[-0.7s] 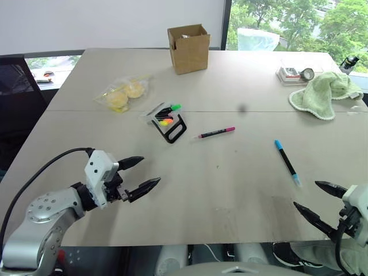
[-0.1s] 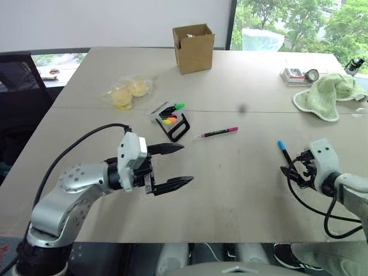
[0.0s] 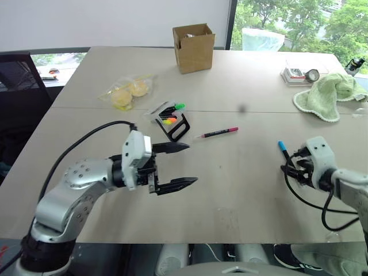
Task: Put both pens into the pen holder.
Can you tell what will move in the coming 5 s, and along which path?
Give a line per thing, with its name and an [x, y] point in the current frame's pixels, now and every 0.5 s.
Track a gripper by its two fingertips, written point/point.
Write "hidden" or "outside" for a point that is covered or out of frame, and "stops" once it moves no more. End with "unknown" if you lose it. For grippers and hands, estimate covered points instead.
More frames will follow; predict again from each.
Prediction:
black pen with blue cap: [292, 164] [251, 145] [216, 132] [187, 110] [170, 101] [169, 108] hidden hidden [162, 117] [162, 117] hidden
black pen with pink cap: [216, 133] [216, 133] [216, 133] [216, 133] [216, 133] [216, 133] [216, 133] [217, 134] [228, 118] [241, 67] [210, 83]
left gripper: [190, 146]/[198, 178] [215, 126]/[216, 140] [225, 107]/[223, 111] [199, 89]/[200, 94] [182, 85]/[186, 91] [182, 91]/[192, 101] [201, 96]/[217, 115] [226, 121]/[235, 135] [234, 111]/[237, 117] [249, 50]/[252, 53] [220, 69]/[223, 73]
right gripper: [293, 162]/[281, 167] [252, 144]/[245, 149] [225, 134]/[219, 140] [235, 123]/[223, 143] [244, 117]/[227, 145] [245, 119]/[229, 145] [255, 129]/[238, 154] [284, 145]/[262, 168] [296, 141]/[270, 163] [285, 127]/[260, 150] [276, 122]/[255, 148]

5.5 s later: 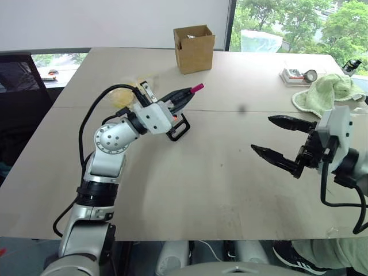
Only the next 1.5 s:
black pen with pink cap: [179, 98] [172, 106] [165, 112] [162, 114]
left gripper: [191, 88]/[194, 94] [184, 94]/[194, 105] [178, 99]/[196, 117] [168, 129]/[189, 145]
right gripper: [268, 118]/[251, 145] [273, 122]/[255, 148] [278, 128]/[260, 151] [286, 140]/[267, 160]

